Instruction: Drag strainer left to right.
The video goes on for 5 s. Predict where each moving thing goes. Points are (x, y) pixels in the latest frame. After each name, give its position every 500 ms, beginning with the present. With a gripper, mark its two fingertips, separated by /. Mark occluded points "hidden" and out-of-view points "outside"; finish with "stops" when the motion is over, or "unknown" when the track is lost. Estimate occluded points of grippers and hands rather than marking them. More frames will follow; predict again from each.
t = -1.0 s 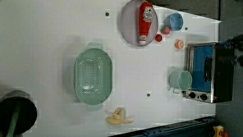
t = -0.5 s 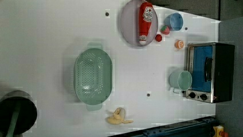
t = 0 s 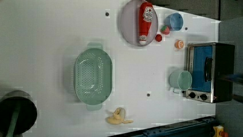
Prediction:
green oval strainer: (93, 76) (93, 76) (93, 76) (94, 77) (100, 77) (106, 76) (113, 75) (120, 74) (135, 73) (149, 72) (162, 71)
black robot gripper: (219, 78)/(230, 97) (138, 79)/(151, 97) (106, 76)/(114, 97) (93, 74)/(98, 93) (100, 73)/(103, 89) (107, 71)/(109, 88) (114, 69)/(116, 86) (122, 67)/(123, 85) (136, 66)/(136, 82) (149, 65)/(150, 80) (161, 64)/(161, 79)

